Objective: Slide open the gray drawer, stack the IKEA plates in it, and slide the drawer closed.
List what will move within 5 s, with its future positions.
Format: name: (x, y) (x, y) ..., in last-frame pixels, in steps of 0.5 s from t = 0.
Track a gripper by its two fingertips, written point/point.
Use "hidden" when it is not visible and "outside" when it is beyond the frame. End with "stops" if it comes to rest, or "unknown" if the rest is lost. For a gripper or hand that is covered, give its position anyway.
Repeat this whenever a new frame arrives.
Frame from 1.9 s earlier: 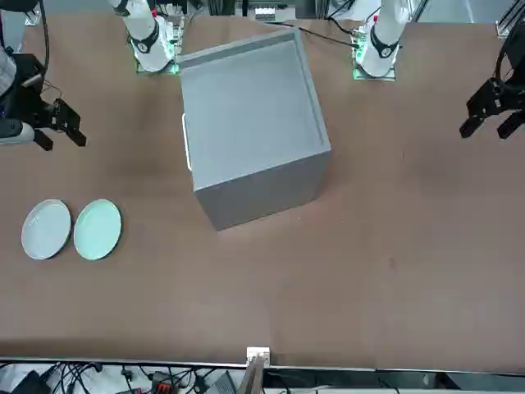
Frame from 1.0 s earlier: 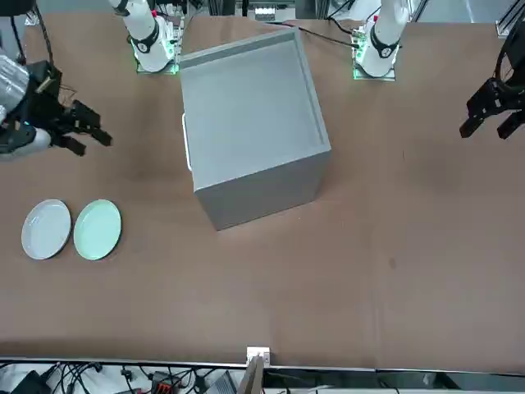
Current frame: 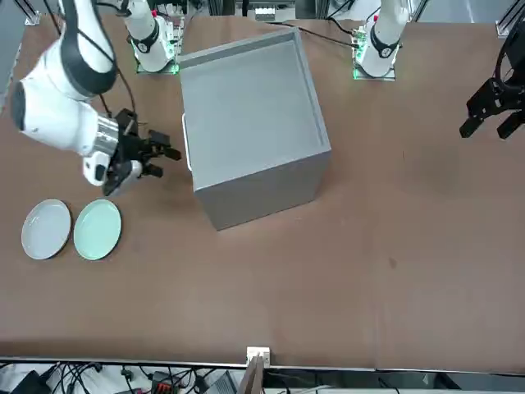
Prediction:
gray drawer with wooden interior: (241, 132) (241, 132) (241, 132) (238, 133) (235, 134) (217, 139) (192, 146) (176, 150) stops
left gripper: (180, 157)/(162, 174) (185, 153)/(171, 170) (189, 151)/(177, 167) (186, 152)/(175, 169) (183, 153)/(172, 171) (166, 156)/(158, 175) (141, 160)/(134, 180) (124, 162)/(119, 183) (108, 167)/(98, 186) (87, 179)/(78, 189) (78, 194)/(75, 197)

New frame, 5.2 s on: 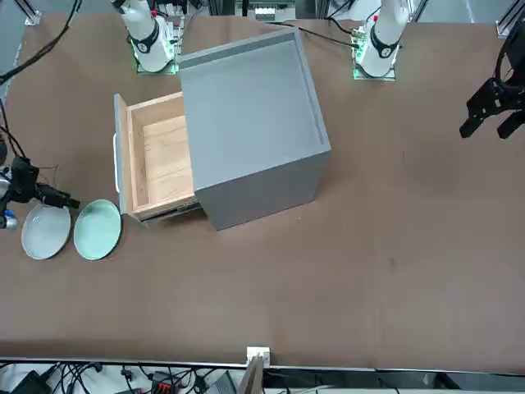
mint green plate: (98, 229) (98, 229) (98, 229) (98, 229) (98, 229) (97, 229) (94, 233) (70, 224) (71, 190) (92, 156) (139, 139)
left gripper: (79, 203)/(75, 206) (79, 209)/(75, 212) (88, 216)/(82, 219) (88, 218)/(83, 221) (89, 219)/(85, 221) (88, 219)/(84, 221) (82, 220)/(79, 222) (57, 210)/(54, 213) (55, 182)/(52, 185) (72, 153)/(71, 157) (115, 141)/(114, 144)

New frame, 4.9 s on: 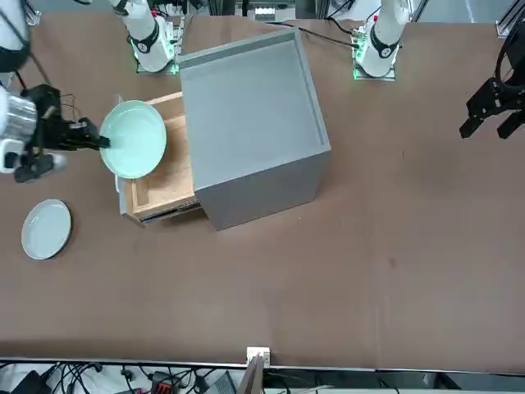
mint green plate: (133, 140) (157, 138) (171, 148) (173, 153) stops
left gripper: (109, 141)/(108, 144) (134, 139)/(133, 142) (148, 141)/(137, 147) (117, 151)/(93, 157) (67, 171)/(48, 175) (30, 199)/(27, 202) (28, 205)/(24, 208) (33, 210)/(29, 214) (42, 216)/(37, 219) (42, 216)/(39, 218) (38, 210)/(35, 213)

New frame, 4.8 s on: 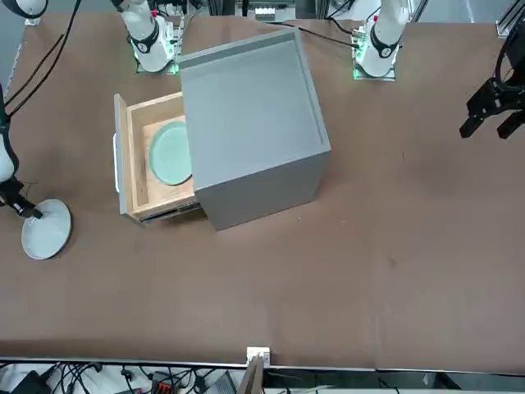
white plate: (46, 229) (43, 220) (29, 205) (30, 175) (71, 152) (127, 145) (154, 148) (171, 155) (188, 161) stops
left gripper: (42, 215)/(39, 218) (34, 205)/(31, 208) (19, 192)/(17, 195) (19, 168)/(17, 172) (55, 152)/(53, 155) (105, 148)/(105, 151) (131, 152)/(125, 156) (148, 158)/(136, 164) (166, 165)/(146, 172) (124, 165)/(95, 171) (85, 150)/(52, 157)

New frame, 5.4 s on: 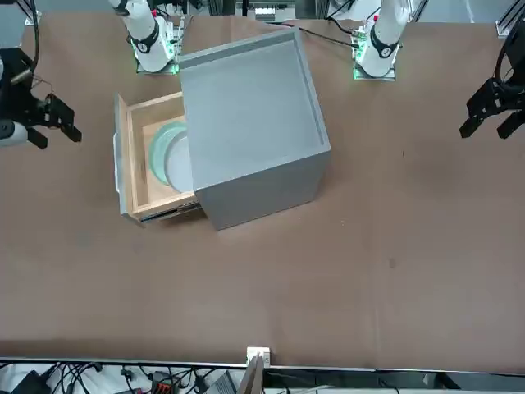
gray drawer with wooden interior: (173, 151) (173, 151) (173, 151) (173, 151) (178, 150) (188, 147) (198, 144) (220, 138) (238, 133) stops
mint green plate: (173, 153) (173, 153) (173, 153) (173, 153) (178, 152) (187, 149) (196, 147) hidden hidden hidden hidden
white plate: (189, 162) (189, 162) (189, 162) (189, 162) (193, 160) (202, 158) (212, 155) hidden hidden hidden hidden
left gripper: (80, 140)/(45, 147) (80, 118)/(46, 125) (89, 124)/(56, 131) (99, 154)/(71, 163) (109, 169)/(88, 177) (126, 171)/(111, 176) (143, 173)/(134, 175) (164, 166)/(157, 168) (182, 159)/(177, 162) (183, 158)/(178, 161) (150, 162)/(143, 166)

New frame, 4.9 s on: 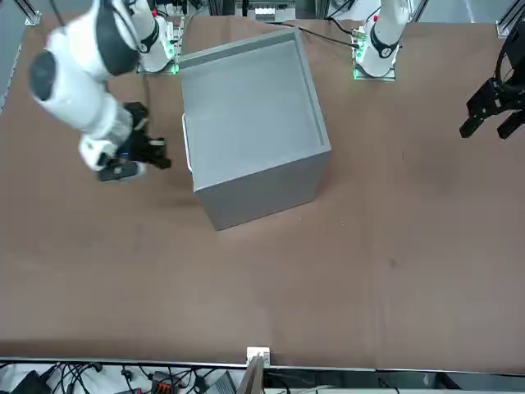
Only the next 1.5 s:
left gripper: (170, 163)/(164, 167) (103, 153)/(90, 156) (81, 133)/(53, 135) (80, 117)/(45, 121)

